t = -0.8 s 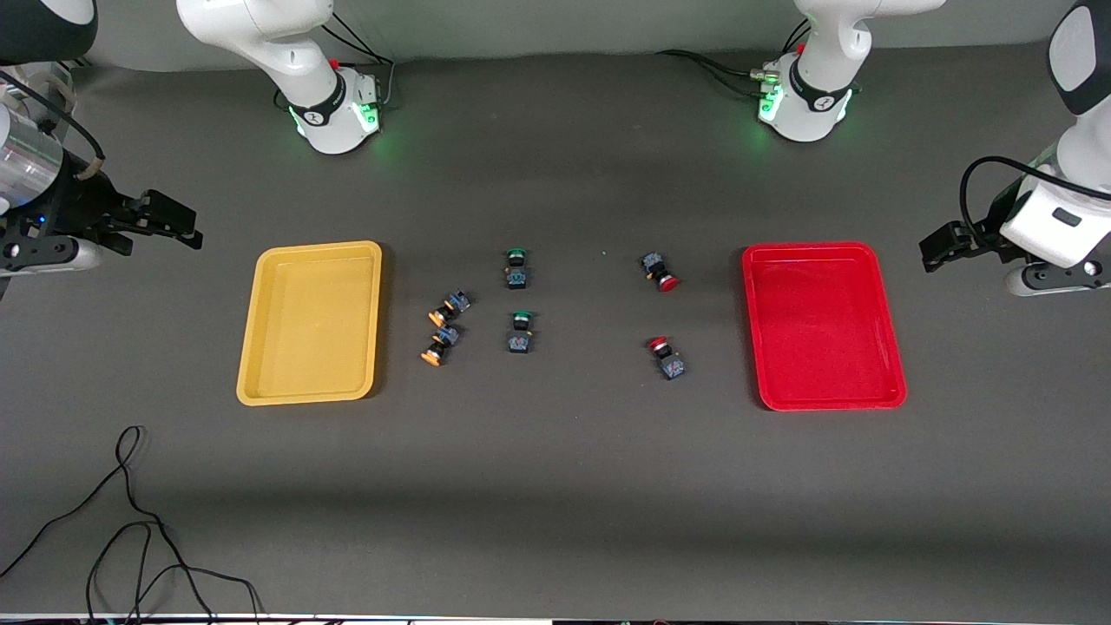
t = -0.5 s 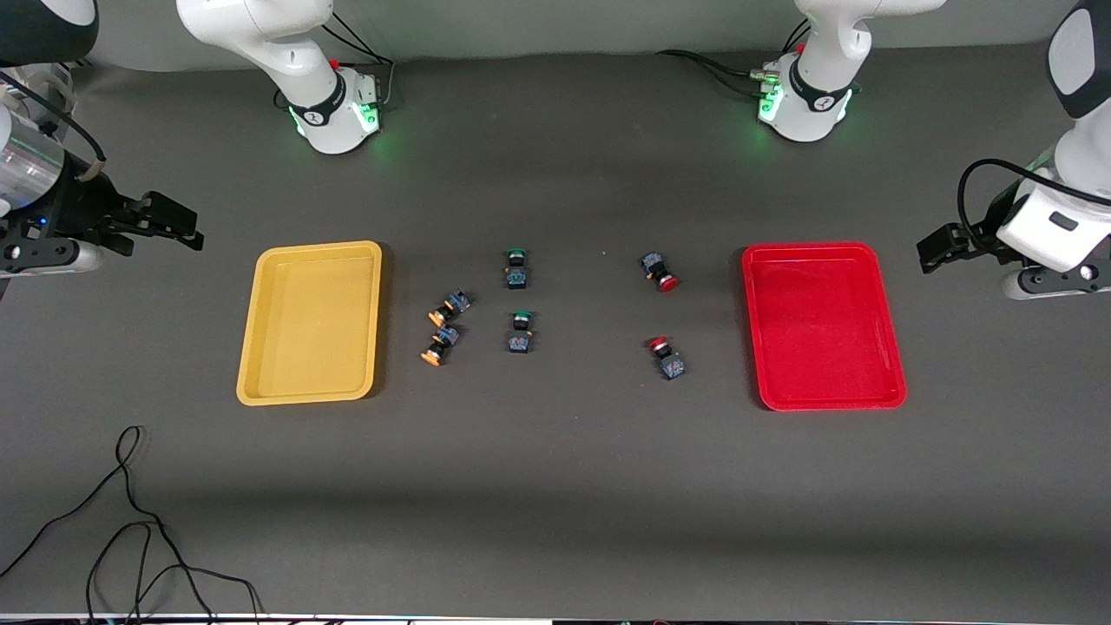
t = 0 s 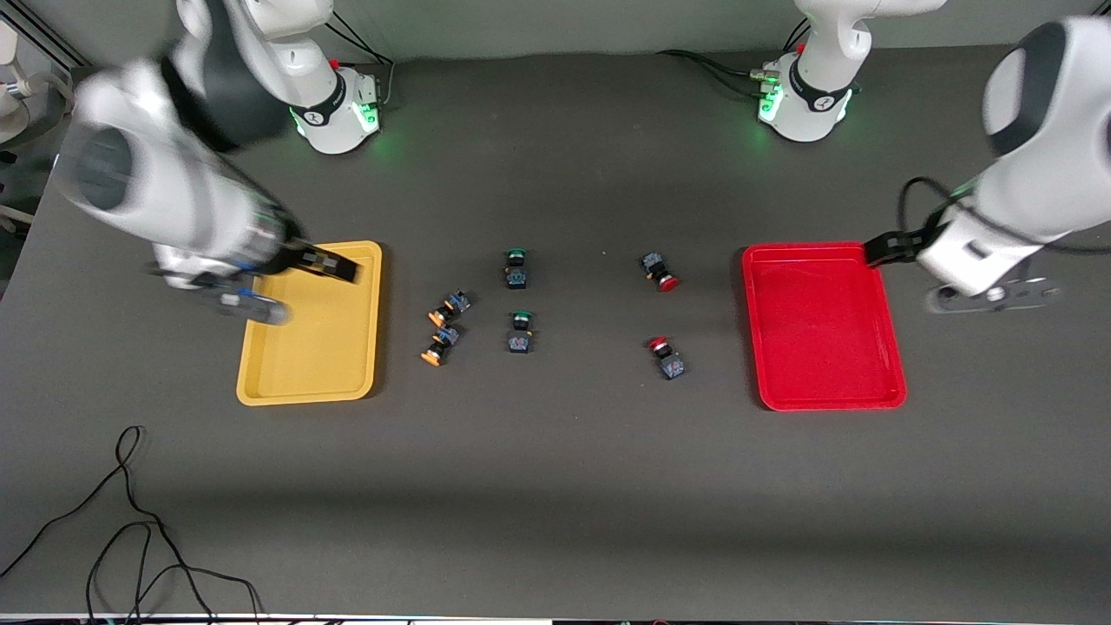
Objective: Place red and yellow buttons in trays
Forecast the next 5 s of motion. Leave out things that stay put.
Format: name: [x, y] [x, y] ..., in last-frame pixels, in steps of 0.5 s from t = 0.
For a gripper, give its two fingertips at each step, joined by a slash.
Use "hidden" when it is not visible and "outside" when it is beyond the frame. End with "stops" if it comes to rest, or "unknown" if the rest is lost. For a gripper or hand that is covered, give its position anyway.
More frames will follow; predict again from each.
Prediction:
yellow push button: [450, 309] [449, 309] [439, 310] [429, 310] [379, 311] [305, 310] stops
yellow push button: [439, 345] [439, 345] [439, 345] [439, 345] [439, 345] [439, 345] [439, 345] [439, 345] [428, 345] [358, 339] [317, 337]
red push button: [660, 271] [660, 271] hidden hidden hidden [760, 277] [820, 291] [812, 286] [812, 286] hidden hidden
robot's left gripper: [872, 263]/[937, 257] [747, 276]/[800, 265] [655, 270]/[696, 255] [647, 280]/[675, 267] [656, 280]/[673, 270] [777, 300]/[797, 292] [810, 299]/[830, 294] [803, 299]/[844, 287] [726, 336]/[772, 315] [654, 374]/[691, 352] [656, 369]/[674, 359]
robot's right gripper: [303, 262]/[355, 277] [416, 275]/[453, 297] [432, 292]/[463, 316] [445, 302]/[456, 311] [374, 306]/[386, 315] [309, 301]/[334, 316] [388, 310]/[419, 339] [427, 327]/[454, 355] [435, 338]/[446, 349] [321, 333]/[333, 341] [314, 335]/[326, 343]

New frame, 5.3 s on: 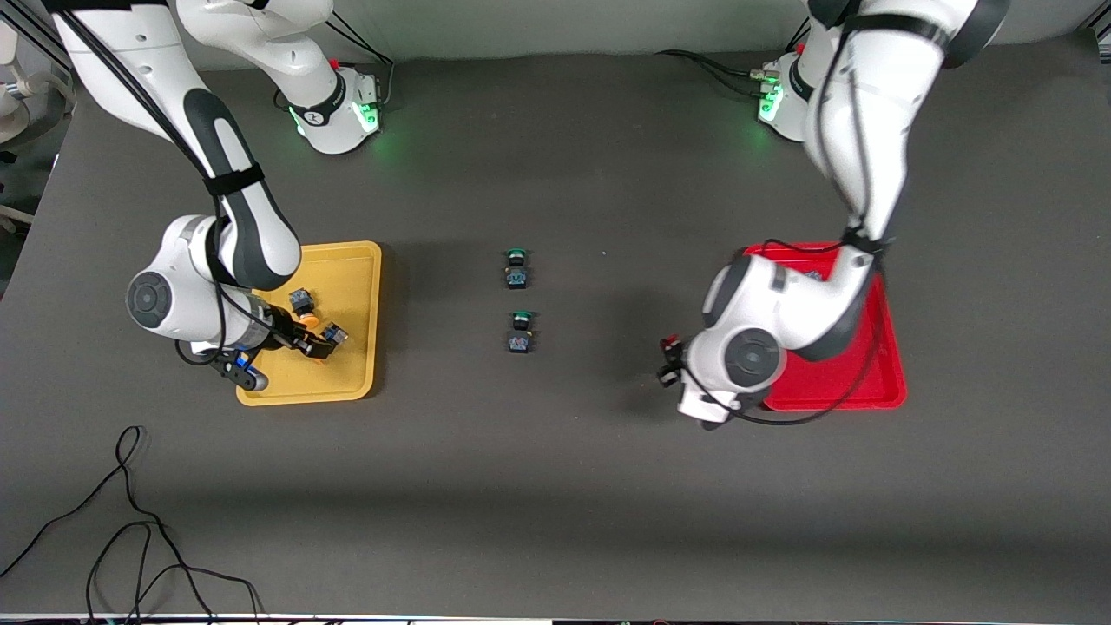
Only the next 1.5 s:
red push button: [677, 356] [797, 354] [810, 354] [823, 354]
robot's left gripper: [673, 367]/[691, 356] [791, 359]/[812, 351] [826, 356]/[845, 351] [814, 356]/[855, 346]
robot's right gripper: [305, 332]/[331, 348] [231, 293]/[271, 310] [139, 213]/[199, 213] [135, 216]/[197, 214]

